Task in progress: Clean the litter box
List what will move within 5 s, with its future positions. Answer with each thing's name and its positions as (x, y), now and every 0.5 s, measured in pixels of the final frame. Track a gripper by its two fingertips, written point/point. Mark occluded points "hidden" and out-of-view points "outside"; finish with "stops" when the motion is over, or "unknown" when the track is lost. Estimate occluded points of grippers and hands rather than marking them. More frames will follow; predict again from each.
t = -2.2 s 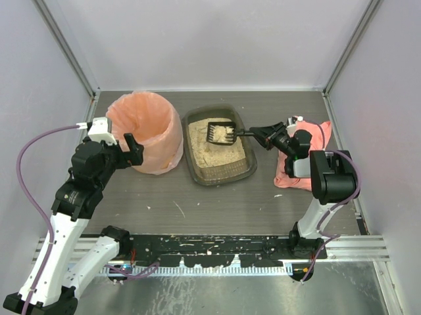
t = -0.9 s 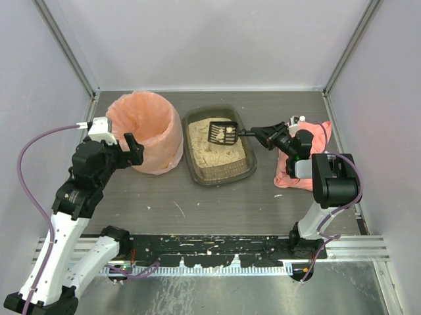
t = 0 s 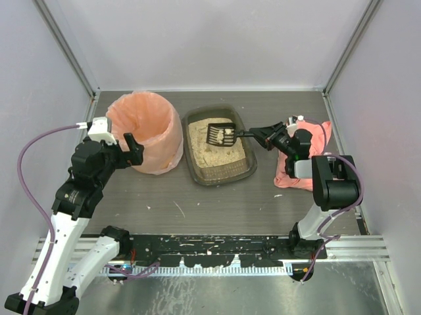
black slotted litter scoop: (228, 135) (230, 134) (231, 127) (216, 105) (184, 95) (152, 101) (148, 106) (151, 104) (184, 102) (224, 112) (239, 131)
robot's left gripper: (115, 148)/(141, 145) (116, 148)/(142, 146) (114, 148)/(140, 146) (104, 158)/(131, 154) (95, 167)/(122, 160) (90, 173)/(117, 165) (90, 174)/(117, 165) (91, 174)/(118, 165) (91, 174)/(118, 166) (107, 162)/(133, 159) (115, 156)/(140, 155)
robot's right gripper: (251, 129)/(251, 132) (252, 128)/(253, 130) (254, 127)/(254, 129) (248, 102)/(248, 105) (196, 81)/(198, 83) (167, 86)/(170, 85) (151, 106)/(153, 102) (156, 92)/(159, 88) (199, 86)/(202, 86) (242, 101)/(246, 101) (240, 120)/(244, 120)

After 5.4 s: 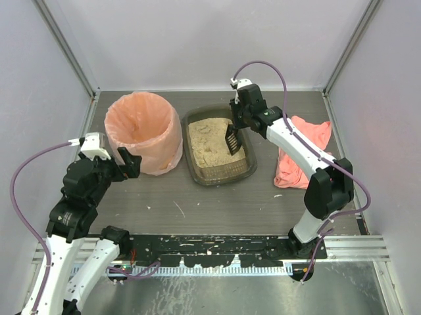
black slotted litter scoop: (234, 136) (229, 137) (224, 141) (223, 144) (224, 146) (222, 147) (224, 146) (231, 140) (230, 137) stops
robot's left gripper: (114, 158)/(140, 156) (106, 164)/(133, 160) stops
robot's right gripper: (234, 122)/(238, 121) (231, 123)/(235, 123) (231, 129)/(234, 130) (234, 134)/(237, 136) (236, 137)/(239, 139) (233, 140)/(236, 142) (243, 140)/(244, 142) (251, 135)/(252, 137) (253, 132)/(254, 135) stops

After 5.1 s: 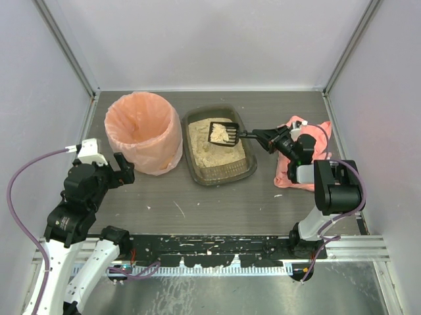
black slotted litter scoop: (230, 135) (230, 134) (231, 134) (232, 134) (230, 136) (228, 136) (228, 136) (231, 122) (197, 86) (165, 98) (153, 105)
robot's right gripper: (253, 131)/(252, 133) (252, 130)/(252, 133) (254, 129)/(254, 132) (253, 131)/(253, 133) (252, 130)/(252, 132) (255, 130)/(255, 133) (251, 133)/(250, 136) (254, 123)/(254, 126) (226, 75)/(227, 77) (174, 89)/(176, 89) (158, 101)/(160, 97)

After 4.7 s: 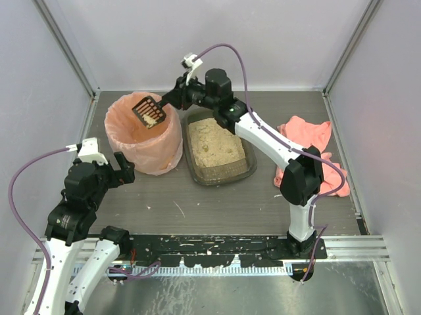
black slotted litter scoop: (153, 109) (152, 102) (158, 96) (210, 90) (217, 106) (222, 122) (227, 136) (221, 141) (215, 145) (213, 147) (219, 149)
robot's right gripper: (163, 97)/(166, 95) (160, 96)/(162, 92) (168, 87)/(172, 85) (227, 80)/(230, 81) (240, 103)/(243, 103) (231, 119)/(235, 119) (227, 122)/(231, 122) (230, 127)/(233, 127) (227, 136)/(229, 138) (224, 138)/(226, 139) (235, 141)/(237, 142)

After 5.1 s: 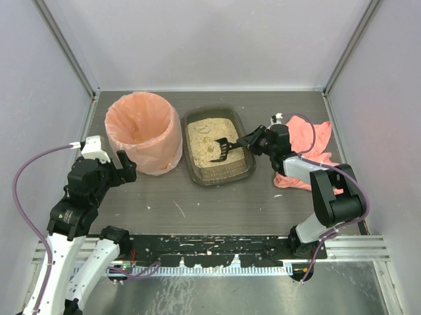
black slotted litter scoop: (221, 150) (224, 144) (228, 138) (229, 137) (227, 137) (225, 138) (226, 139) (226, 137) (226, 136) stops
robot's right gripper: (238, 140)/(240, 142) (245, 137)/(246, 139) (252, 130)/(252, 132) (254, 132)/(254, 134) (250, 133)/(250, 136) (248, 134)/(248, 136) (248, 134)/(248, 136) (248, 131)/(248, 134) (247, 132)/(248, 134) (249, 130)/(249, 133) (247, 128)/(247, 131)

